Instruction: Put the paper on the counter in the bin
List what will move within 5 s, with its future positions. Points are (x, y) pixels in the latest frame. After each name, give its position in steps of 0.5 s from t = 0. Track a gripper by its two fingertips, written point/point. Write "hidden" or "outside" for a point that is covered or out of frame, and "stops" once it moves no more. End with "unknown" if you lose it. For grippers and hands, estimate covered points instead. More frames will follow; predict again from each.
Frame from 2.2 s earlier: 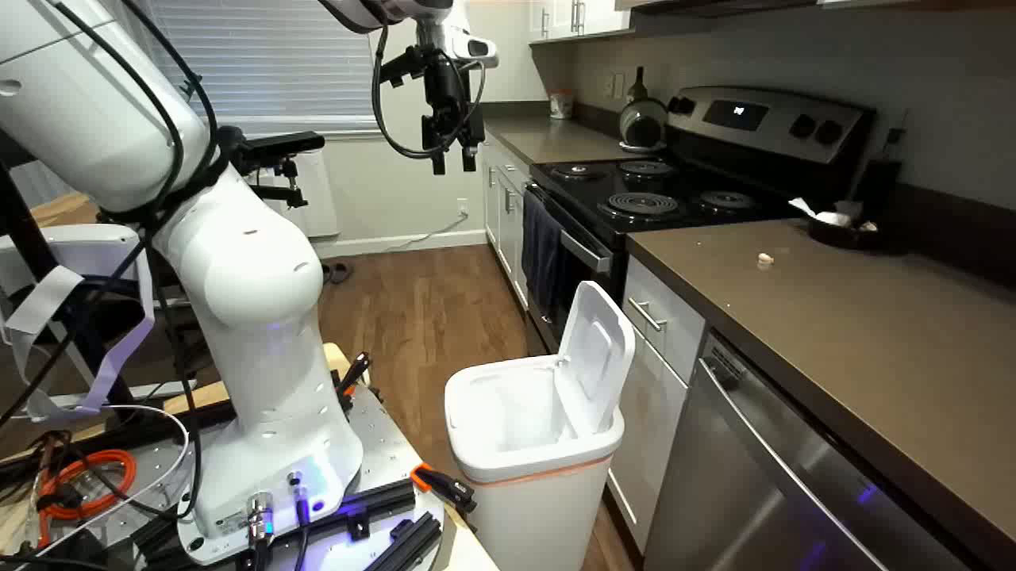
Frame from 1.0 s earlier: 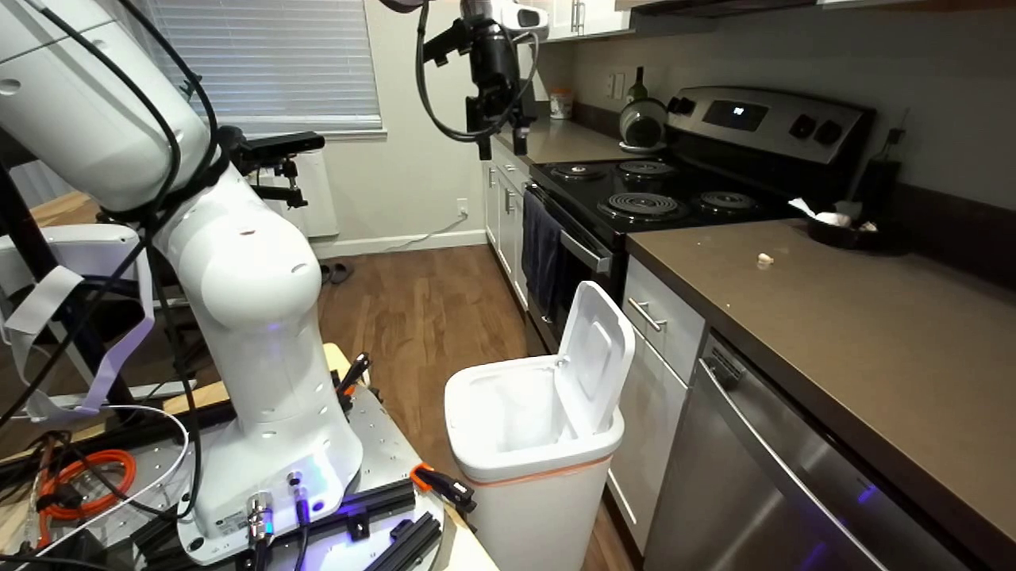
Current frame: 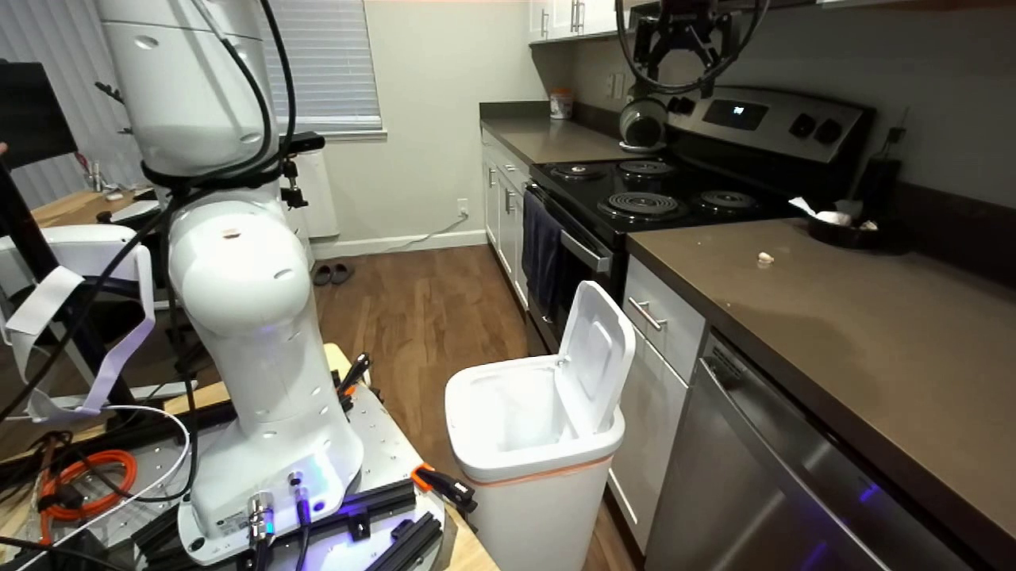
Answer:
gripper: (705, 98)/(654, 95) (730, 104)/(680, 99) (732, 112)/(683, 107) (736, 146)/(689, 140) (758, 188)/(710, 180) (775, 198)/(723, 190) (787, 209)/(732, 209) (818, 204)/(758, 215) (803, 212)/(750, 221) (797, 216)/(749, 225) (804, 205)/(765, 220)

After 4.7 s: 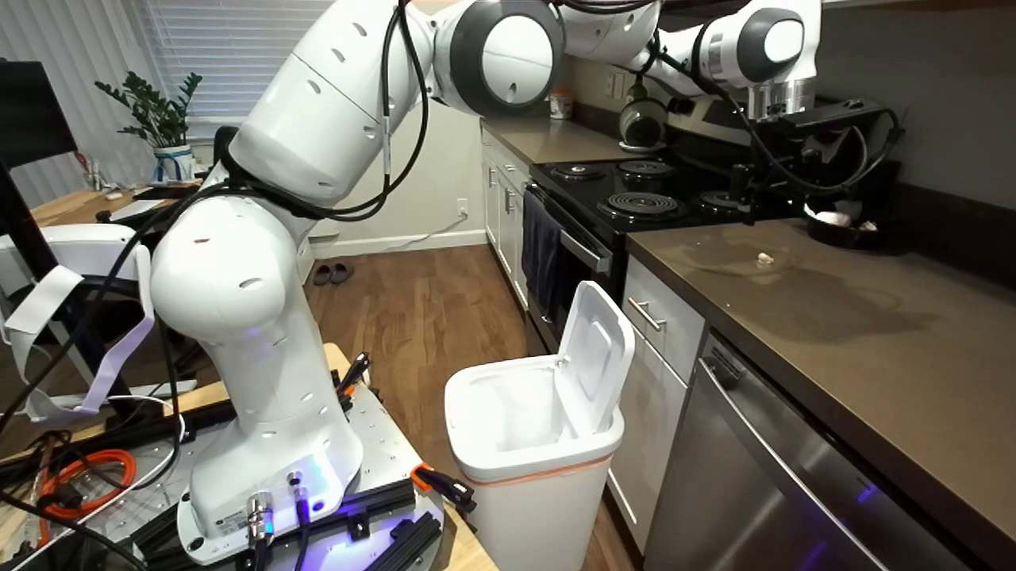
small crumpled paper: (765, 259) (765, 259) (765, 259) (765, 259) (765, 259) (765, 259) (765, 259) (765, 259) (759, 260) (752, 260) (742, 257)
gripper: (797, 214)/(752, 225) (806, 205)/(769, 220) (800, 219)/(766, 236) (781, 237)/(752, 251) (778, 240)/(751, 253) (774, 249)/(753, 259) (774, 253)/(751, 264) (771, 252)/(750, 263) (763, 258)/(749, 265) (757, 261)/(751, 264) (743, 258)/(737, 261)

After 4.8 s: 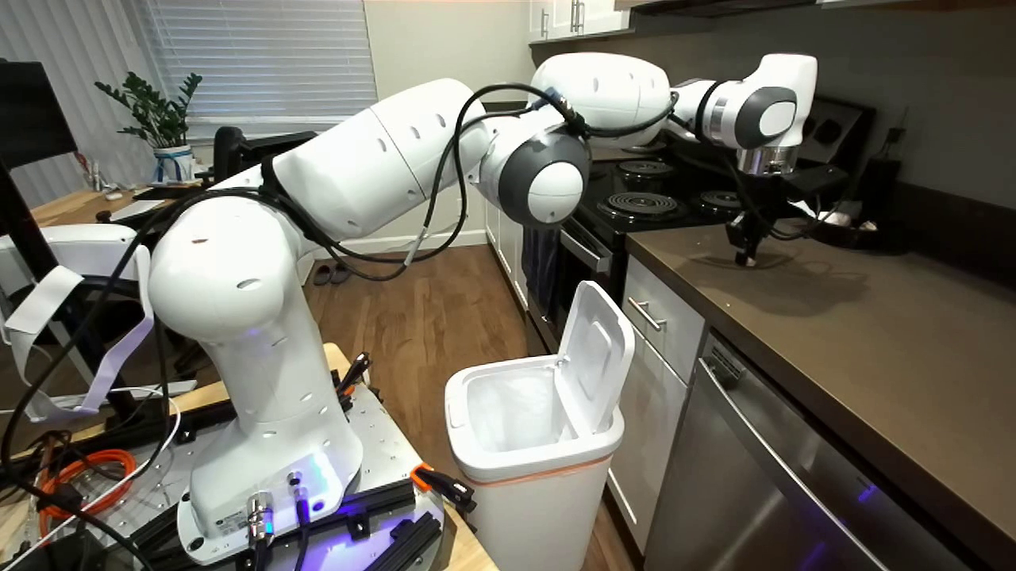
small crumpled paper: (748, 260) (735, 253) (722, 245) (710, 237) (712, 231) (712, 230) (700, 225) (690, 225) (694, 232) (701, 239) (684, 239)
gripper: (749, 261)/(743, 264) (739, 249)/(733, 252) (725, 240)/(719, 242) (711, 238)/(704, 239) (716, 230)/(709, 231) (718, 231)/(710, 233) (703, 224)/(695, 225) (695, 223)/(686, 225) (697, 231)/(688, 232) (706, 241)/(697, 241) (686, 240)/(677, 240)

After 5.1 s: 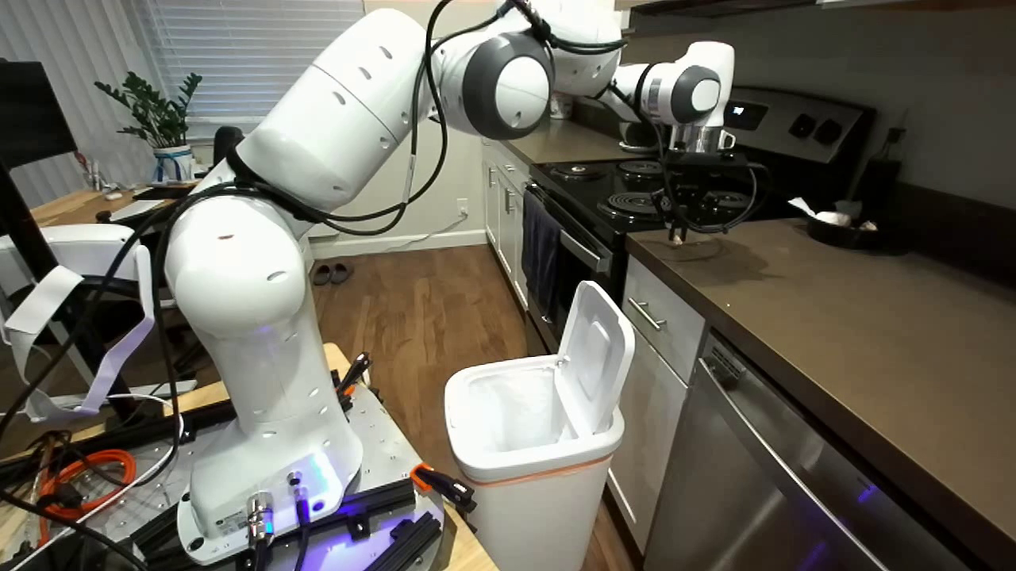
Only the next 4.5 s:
small crumpled paper: (678, 239) (675, 239) (651, 246) (625, 254) (606, 256) (594, 257) (582, 266) (560, 270) (551, 271) (551, 271)
gripper: (682, 240)/(673, 240) (679, 239)/(670, 239) (662, 249)/(653, 248) (629, 253)/(620, 251) (611, 259)/(602, 258) (602, 260)/(592, 258) (590, 266)/(582, 264) (567, 270)/(559, 268) stops

